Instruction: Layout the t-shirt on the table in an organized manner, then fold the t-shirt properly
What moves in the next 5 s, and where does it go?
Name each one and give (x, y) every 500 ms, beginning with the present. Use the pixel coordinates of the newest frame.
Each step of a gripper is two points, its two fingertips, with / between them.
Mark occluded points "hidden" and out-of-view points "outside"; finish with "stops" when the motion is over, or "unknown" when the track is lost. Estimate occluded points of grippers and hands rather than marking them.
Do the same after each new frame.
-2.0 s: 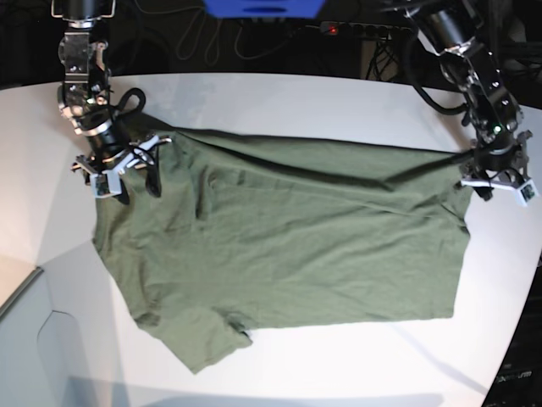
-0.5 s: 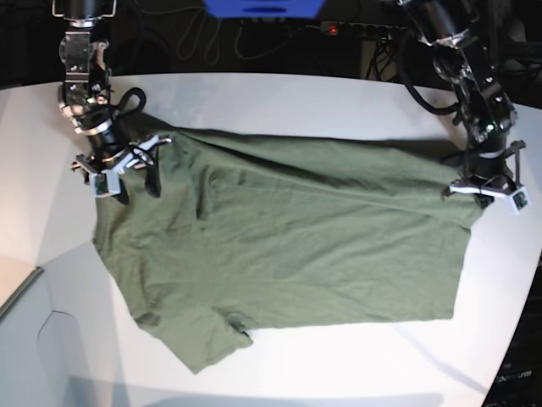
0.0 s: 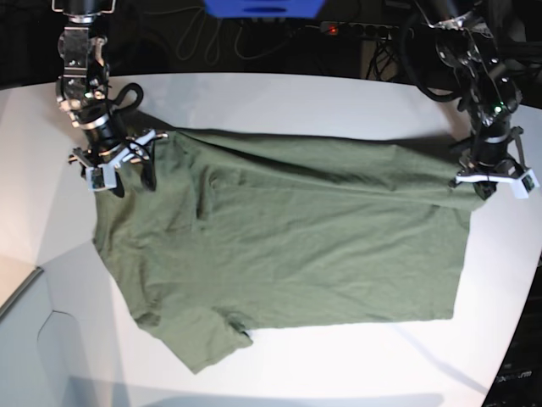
green t-shirt: (276, 237) (275, 237) (276, 237) (283, 236) (276, 220) (276, 214) (276, 207) (276, 207) (276, 207) (276, 207) (280, 202)
robot's left gripper: (486, 193)/(485, 194) (486, 193)/(485, 193) (487, 191)/(486, 192) (511, 179)/(510, 180) (504, 144)/(503, 145) (489, 112)/(486, 120) (508, 121)/(497, 143) (501, 148)/(480, 163) (490, 136)/(469, 150) (479, 142)/(478, 143) (501, 109)/(500, 110)
robot's right gripper: (152, 189)/(125, 195) (153, 174)/(128, 179) (136, 185)/(135, 185) (109, 179)/(108, 179) (105, 114)/(104, 114) (113, 101)/(112, 101) (112, 108)/(111, 108) stops

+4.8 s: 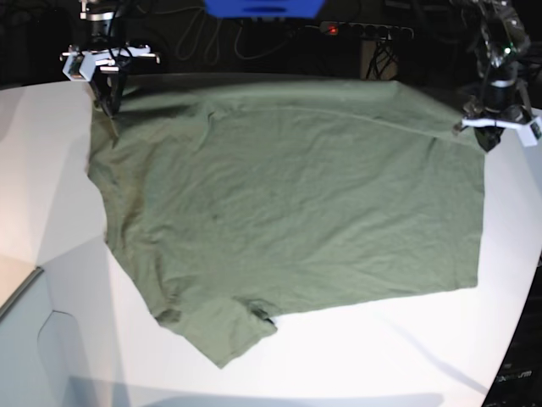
green t-shirt: (277, 206) (285, 197) (282, 196) (281, 196) (281, 196) (280, 205) (273, 215) (265, 224) (261, 230) stops
robot's left gripper: (489, 144)/(488, 145) (501, 80)/(501, 81) (505, 77)/(495, 94) (497, 131)/(484, 149) (467, 163)/(453, 179) (455, 225)/(440, 241) (417, 276)/(400, 291) (458, 245)/(443, 262) (461, 172)/(445, 188) (468, 169)/(452, 184) (468, 168)/(452, 184)
robot's right gripper: (112, 112)/(111, 112) (112, 112)/(111, 112) (120, 91)/(111, 90) (107, 153)/(86, 152) (160, 197)/(140, 199) (155, 228)/(137, 229) (118, 250)/(99, 248) (76, 254)/(57, 250) (110, 190)/(88, 193) (111, 157)/(84, 162) (142, 134)/(117, 142)

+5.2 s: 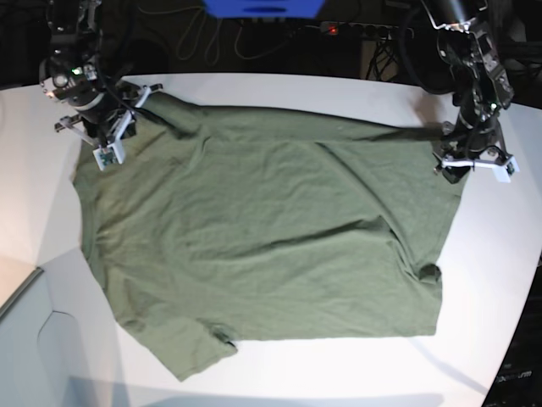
green t-shirt: (261, 230) (260, 228) (258, 224) (256, 219) (256, 221) (257, 230) stops
robot's left gripper: (468, 163)/(451, 178) (490, 160)/(475, 175) (493, 155)/(477, 171) (501, 148)/(486, 164) (480, 151)/(465, 167) (474, 151)/(460, 166) (467, 120)/(453, 136) (484, 133)/(469, 150) (482, 116)/(467, 132) (477, 111)/(461, 126) (470, 119)/(467, 122)
robot's right gripper: (133, 134)/(127, 136) (135, 112)/(134, 113) (152, 48)/(151, 48) (99, 70)/(87, 73) (104, 149)/(103, 149) (104, 181)/(103, 181) (104, 211)/(103, 211) (86, 213)/(85, 213) (90, 168)/(70, 171) (89, 139)/(67, 141) (118, 103)/(90, 106)

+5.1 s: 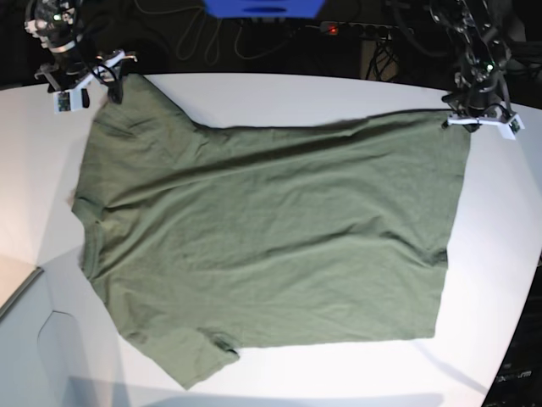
robot's left gripper: (469, 120)/(467, 123) (469, 122)/(466, 124) (469, 122)/(466, 124) (469, 122)/(466, 124) (469, 122)/(466, 124) (469, 123)/(466, 125) (488, 145)/(486, 147) (494, 172)/(491, 174) (495, 117)/(475, 134) (468, 96)/(443, 115) (458, 95)/(439, 108)
robot's right gripper: (121, 101)/(93, 104) (133, 94)/(105, 97) (132, 95)/(127, 96) (113, 91)/(99, 92) (141, 88)/(114, 91) (127, 91)/(125, 91) (89, 114)/(87, 114) (83, 170)/(81, 170) (84, 176)/(82, 176) stops

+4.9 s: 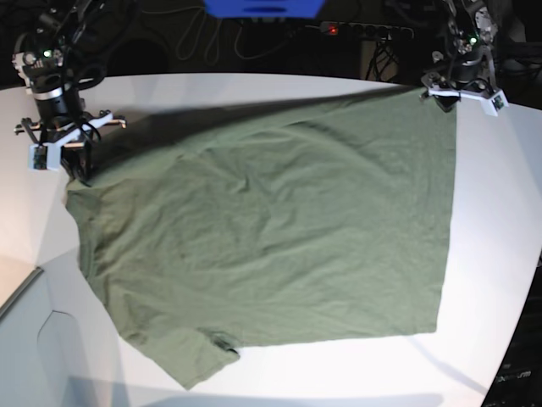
green t-shirt: (266, 229) (270, 224) (271, 229) (271, 228) (271, 232) (274, 248) (272, 255) stops
robot's left gripper: (458, 95)/(439, 108) (443, 108)/(442, 109) (436, 111)/(435, 111) (450, 112)/(449, 113) (469, 152)/(468, 153) (485, 201)/(484, 201) (471, 228)/(470, 229) (464, 244)/(463, 245) (463, 239)/(462, 239) (465, 239)/(464, 239) (471, 229)/(449, 249)
robot's right gripper: (85, 176)/(83, 176) (85, 177)/(83, 177) (85, 178)/(83, 178) (85, 179)/(83, 179) (85, 182)/(83, 182) (101, 226)/(99, 226) (115, 248)/(114, 248) (122, 270)/(121, 270) (138, 273)/(136, 273) (136, 275)/(134, 275) (133, 275)/(120, 276)

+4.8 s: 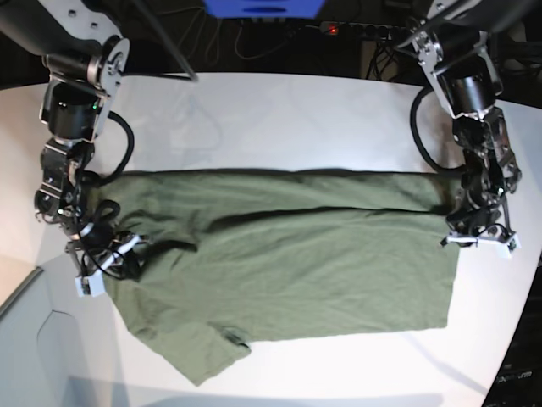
green t-shirt: (272, 258) (272, 258) (272, 258) (272, 258) (272, 258) (272, 258) (272, 258) (272, 258) (272, 258) (264, 252) (258, 258)
robot's left gripper: (467, 235)/(460, 242) (483, 242)/(454, 266) (479, 183)/(449, 204) (467, 185)/(439, 208) (461, 189)/(447, 200) (460, 188)/(449, 197) (460, 187)/(449, 197) (460, 187)/(449, 196) (460, 187)/(449, 196) (455, 190)/(453, 191) (466, 259)/(465, 260)
robot's right gripper: (136, 275)/(134, 275) (131, 276)/(109, 277) (97, 265)/(74, 264) (111, 224)/(87, 225) (111, 205)/(88, 205) (97, 210)/(75, 208) (81, 206)/(59, 200) (84, 204)/(62, 198) (106, 201)/(83, 197) (88, 191)/(85, 190) (53, 256)/(51, 256)

